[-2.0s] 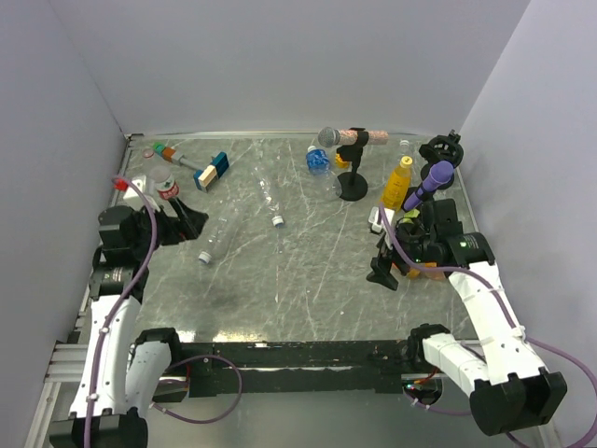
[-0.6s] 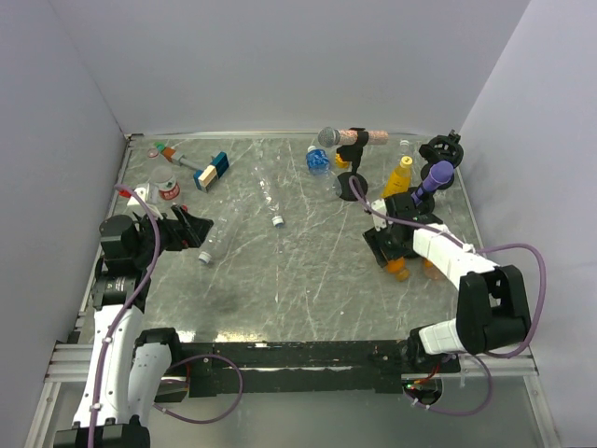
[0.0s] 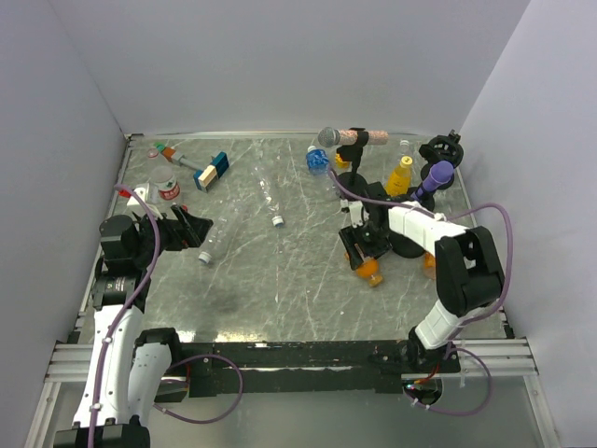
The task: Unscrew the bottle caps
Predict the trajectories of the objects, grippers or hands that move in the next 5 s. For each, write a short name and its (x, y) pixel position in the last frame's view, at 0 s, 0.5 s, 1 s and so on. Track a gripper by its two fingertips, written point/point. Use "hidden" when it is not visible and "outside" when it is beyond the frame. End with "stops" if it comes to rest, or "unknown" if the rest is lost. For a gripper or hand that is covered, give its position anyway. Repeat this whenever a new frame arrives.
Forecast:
orange juice bottle: (365, 267) (365, 267) (365, 267) (365, 267) (365, 267) (367, 268) (373, 270) (345, 276) (318, 267) (302, 253) (292, 244)
orange bottle cap: (376, 282) (376, 282) (376, 282) (376, 282) (376, 282) (378, 282) (386, 283) (362, 279) hidden (318, 241) hidden
robot's left gripper: (184, 222)/(210, 221) (184, 222)/(210, 221) (183, 221)/(210, 220) (184, 223)/(210, 222) (186, 223)/(212, 222) (193, 224)/(217, 225) (192, 224)/(217, 225) (193, 224)/(217, 226) (198, 224)/(222, 228) (264, 259)/(289, 264) (280, 232)/(307, 247)
robot's right gripper: (353, 268)/(372, 260) (354, 255)/(375, 237) (380, 279)/(365, 248) (379, 272)/(357, 248) (373, 266)/(352, 242) (358, 275)/(364, 247) (356, 272)/(376, 254) (337, 278)/(344, 261) (319, 286)/(317, 256) (338, 276)/(343, 248) (341, 279)/(344, 251)

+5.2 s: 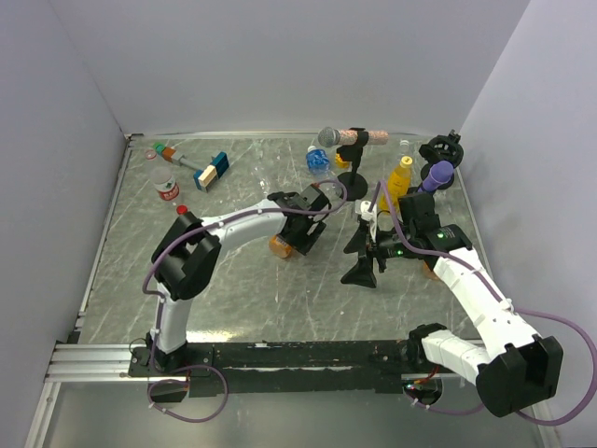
orange juice bottle: (288, 241) (291, 238) (287, 235) (287, 240) (293, 258) (313, 275) (315, 274) (315, 275) (311, 281) (307, 280) (307, 278)
orange bottle cap: hidden hidden hidden hidden (307, 244) (330, 265) (333, 262) (334, 263) (330, 272) (325, 270) (326, 268)
robot's left gripper: (275, 232)/(299, 249) (276, 236)/(296, 249) (270, 240)/(292, 249) (268, 245)/(287, 253) (276, 258)/(289, 277) (302, 272)/(311, 295) (308, 270)/(316, 293) (309, 272)/(317, 295) (303, 285)/(304, 307) (297, 279)/(302, 301) (300, 278)/(306, 300)
robot's right gripper: (341, 279)/(344, 251) (341, 279)/(344, 251) (341, 280)/(344, 252) (342, 282)/(344, 253) (346, 283)/(351, 252) (338, 269)/(342, 253) (333, 272)/(336, 262) (333, 270)/(336, 264) (335, 290)/(334, 286) (335, 291)/(334, 265) (326, 277)/(330, 265)

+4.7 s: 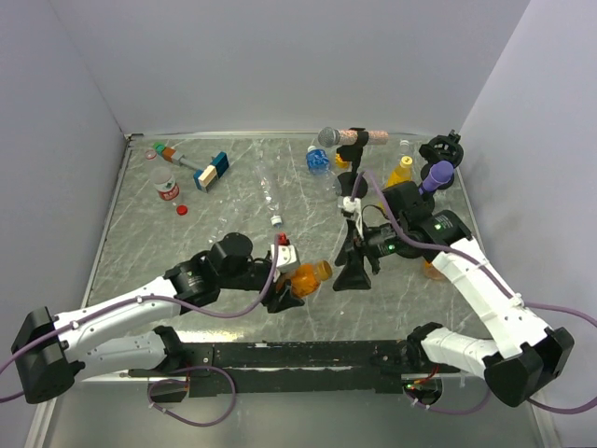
orange juice bottle: (306, 279) (307, 278) (308, 279) (306, 284) (309, 284) (312, 284) (316, 281) (320, 274) (319, 271) (320, 272) (320, 280)
orange bottle cap: (324, 270) (327, 268) (328, 268) (329, 276) (331, 275) (333, 274) (335, 271) (339, 263) (338, 258) (340, 260) (341, 269)
robot's left gripper: (299, 279)/(303, 302) (301, 277)/(306, 300) (302, 277)/(308, 300) (303, 284)/(304, 306) (306, 283)/(307, 305) (306, 289)/(311, 311) (309, 278)/(319, 300) (310, 272)/(321, 294) (311, 267)/(323, 290) (313, 267)/(325, 290) (316, 273)/(325, 297)
robot's right gripper: (333, 287)/(335, 264) (326, 276)/(329, 265) (325, 272)/(327, 266) (329, 285)/(327, 273) (330, 284)/(327, 267) (340, 279)/(342, 243) (341, 275)/(347, 253) (337, 269)/(344, 258) (338, 264)/(345, 256) (339, 261)/(341, 257) (342, 271)/(343, 265)

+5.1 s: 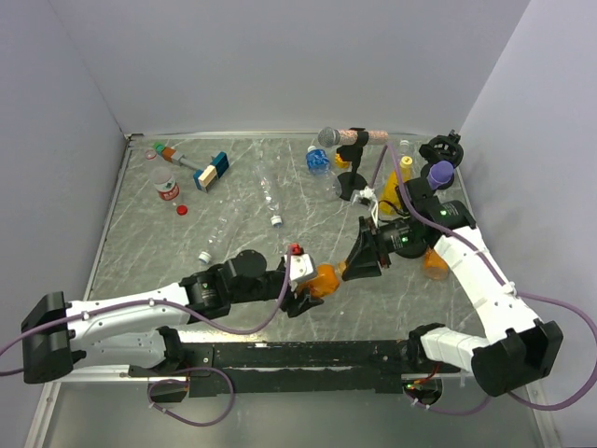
orange juice bottle: (320, 281) (317, 286) (315, 282) (312, 274) (313, 269) (316, 267) (319, 264) (323, 262) (322, 265) (317, 273) (314, 272)
orange bottle cap: (341, 271) (341, 279) (340, 274) (335, 264) (334, 259) (337, 256) (340, 254) (343, 252) (343, 256) (340, 265) (338, 263)
robot's left gripper: (316, 275)/(323, 300) (316, 285)/(317, 309) (313, 280)/(315, 304) (307, 269)/(314, 294) (303, 263)/(313, 287) (303, 259)/(314, 283) (307, 256)/(317, 281) (312, 255)/(323, 279) (314, 255)/(325, 279) (311, 271)/(315, 295) (312, 270)/(314, 293)
robot's right gripper: (342, 277)/(342, 269) (345, 292)/(340, 275) (345, 297)/(338, 265) (353, 287)/(355, 251) (350, 270)/(356, 246) (350, 261)/(355, 247) (348, 258)/(353, 247) (344, 253)/(348, 248) (344, 254)/(346, 251) (339, 277)/(338, 263) (337, 280)/(336, 250)

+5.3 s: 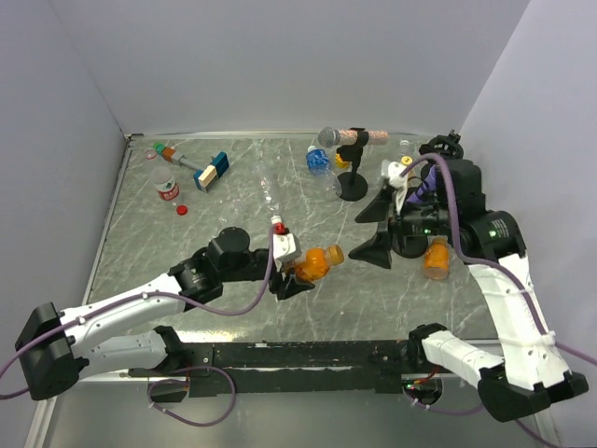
orange juice bottle: (313, 265) (318, 262) (320, 261) (319, 264) (316, 277) (313, 278) (284, 269) (238, 244) (203, 226) (207, 224) (213, 223)
orange bottle cap: (335, 255) (339, 251) (340, 250) (340, 252) (342, 268) (345, 262) (350, 257) hidden hidden hidden hidden
robot's left gripper: (309, 261)/(314, 285) (309, 256)/(320, 280) (311, 257)/(321, 280) (312, 256)/(323, 280) (315, 272)/(318, 297) (312, 276)/(314, 301) (286, 264)/(294, 288) (236, 223)/(252, 248) (212, 219)/(230, 243) (214, 218)/(232, 240) (220, 219)/(239, 241)
robot's right gripper: (349, 253)/(355, 220) (343, 252)/(353, 247) (340, 253)/(346, 251) (340, 253)/(344, 251) (344, 276)/(342, 260) (346, 270)/(344, 252) (348, 265)/(352, 252) (294, 258)/(298, 248) (205, 247)/(213, 241) (183, 221)/(195, 217) (185, 214)/(198, 210)

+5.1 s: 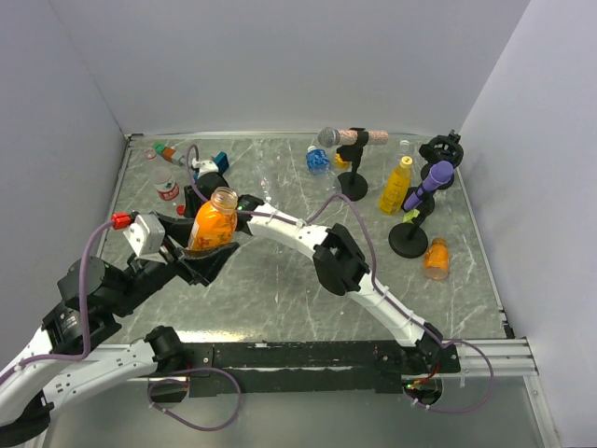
orange juice bottle: (214, 223) (215, 224) (212, 226) (218, 230) (236, 236) (265, 236) (289, 236) (292, 232) (293, 231) (297, 239) (307, 252)
robot's left gripper: (220, 219)/(239, 241) (222, 221)/(240, 242) (220, 223)/(238, 244) (220, 229)/(237, 250) (247, 233)/(262, 253) (282, 234)/(295, 253) (296, 236)/(309, 255) (298, 234)/(313, 251) (297, 233)/(312, 248) (288, 237)/(308, 259) (273, 226)/(294, 250)
robot's right gripper: (185, 215)/(198, 212) (185, 216)/(198, 211) (181, 220)/(197, 213) (199, 227)/(210, 216) (304, 257)/(298, 228) (315, 259)/(305, 235) (305, 241)/(297, 224) (297, 243)/(291, 228) (294, 242)/(289, 228) (295, 249)/(290, 235) (310, 265)/(306, 242)

